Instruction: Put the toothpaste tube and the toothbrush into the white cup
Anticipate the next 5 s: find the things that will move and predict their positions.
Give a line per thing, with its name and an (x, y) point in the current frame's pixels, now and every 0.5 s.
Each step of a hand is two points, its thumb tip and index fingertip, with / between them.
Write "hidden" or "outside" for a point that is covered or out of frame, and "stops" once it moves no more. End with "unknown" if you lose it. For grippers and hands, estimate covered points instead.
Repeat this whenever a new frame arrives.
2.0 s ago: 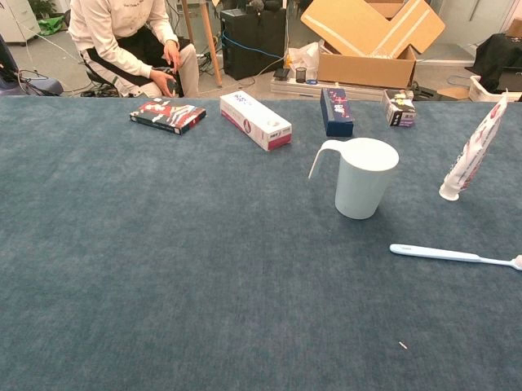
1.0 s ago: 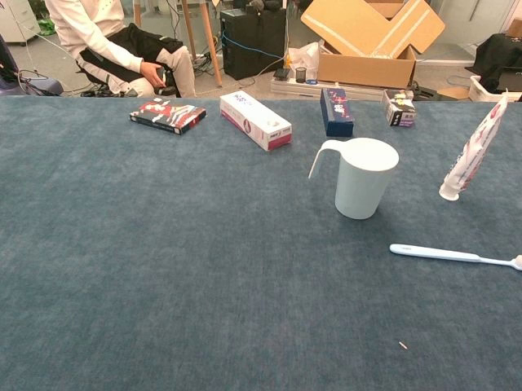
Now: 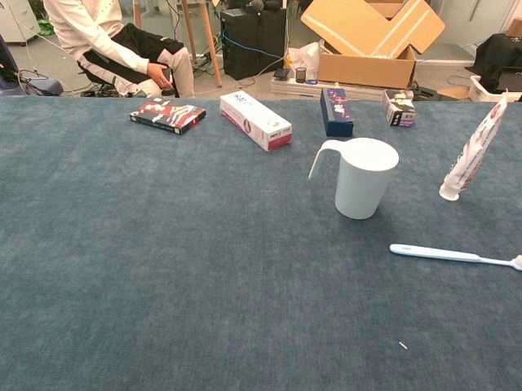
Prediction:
five-fingered robot hand: outside outside outside outside outside outside (519, 96)/(478, 74) (512, 108)/(474, 85) (513, 103)/(473, 84) (512, 92)/(471, 76) (519, 88)/(484, 72)

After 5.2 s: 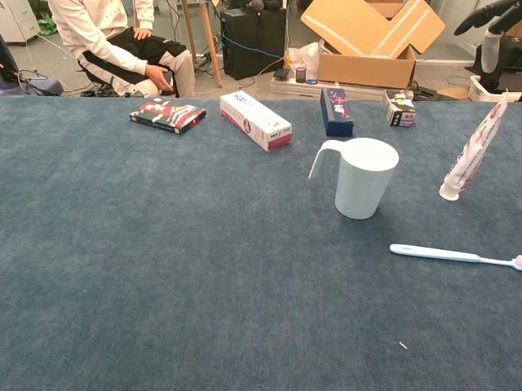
white and pink toothpaste tube: (472, 152) (472, 152) (472, 152) (472, 152) (474, 152) (473, 147) (470, 131) (465, 102) (445, 73) (425, 76) (414, 106)
five-fingered robot hand: (520, 86)/(489, 70) (520, 98)/(483, 82) (520, 111)/(482, 99) (510, 116)/(487, 108) (499, 118)/(492, 110) (497, 119)/(495, 109) (500, 104)/(500, 94) (501, 71)/(501, 58) (486, 37)/(485, 20) (462, 40)/(458, 22) (444, 73)/(442, 56)

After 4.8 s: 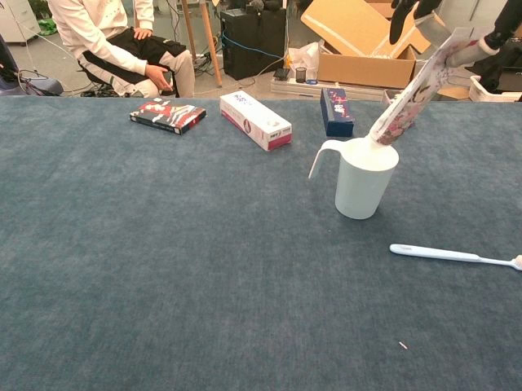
white and pink toothpaste tube: (418, 95) (408, 122) (397, 143) (392, 151) (388, 157) stops
five-fingered robot hand: (449, 62)/(446, 44) (438, 90)/(435, 74) (425, 114)/(421, 97) (413, 124)/(410, 109) (408, 131)/(405, 117) (407, 136)/(405, 121) (402, 139)/(400, 124) (403, 137)/(392, 129) (417, 137)/(374, 120) (454, 113)/(394, 85) (508, 88)/(455, 49)

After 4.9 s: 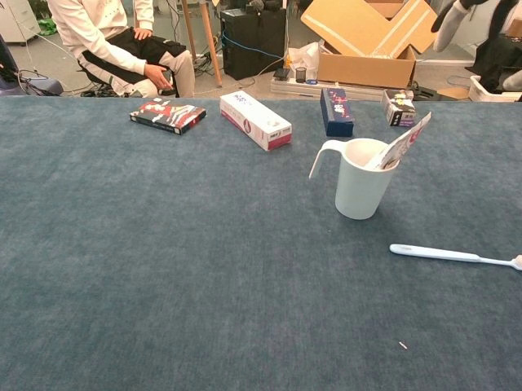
light blue toothbrush: (455, 256) (455, 256) (455, 256) (455, 256) (455, 256) (455, 256) (455, 256) (455, 256) (455, 256) (456, 253) (462, 234)
five-fingered robot hand: (504, 86)/(439, 50) (520, 98)/(518, 46) (520, 156)/(518, 128) (504, 202)/(489, 178) (481, 231)/(467, 208) (458, 247)/(444, 226) (438, 258)/(426, 239) (427, 260)/(419, 243) (423, 260)/(418, 246) (421, 257)/(418, 244) (430, 236)/(426, 224)

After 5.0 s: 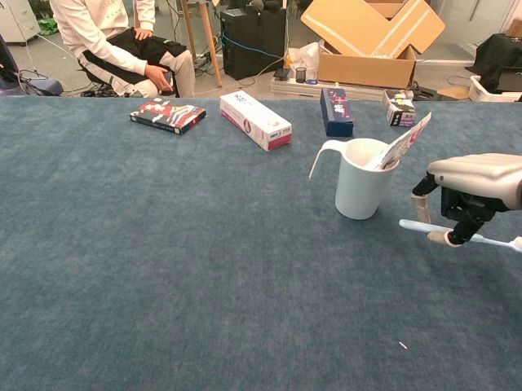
light blue toothbrush: (462, 234) (462, 220) (426, 196) (340, 176) (272, 136) (258, 80) (296, 53) (319, 66) (334, 81) (341, 97) (346, 113)
five-fingered robot hand: (430, 236)/(426, 224) (432, 219)/(427, 205) (400, 194)/(391, 177) (316, 170)/(307, 159) (248, 125)/(243, 116) (233, 63)/(231, 55) (273, 29)/(270, 23) (302, 46)/(297, 39) (319, 63)/(314, 56) (329, 78)/(323, 72) (339, 97)/(332, 92)

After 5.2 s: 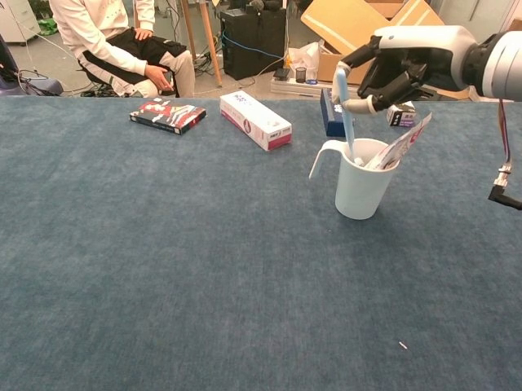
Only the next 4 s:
light blue toothbrush: (347, 119) (354, 125) (360, 124) (351, 140) (360, 167) stops
five-fingered robot hand: (343, 105)/(336, 100) (357, 109)/(349, 103) (365, 109)/(359, 103) (372, 114)/(364, 101) (378, 108)/(367, 95) (407, 69)/(394, 52) (481, 38)/(460, 8) outside outside

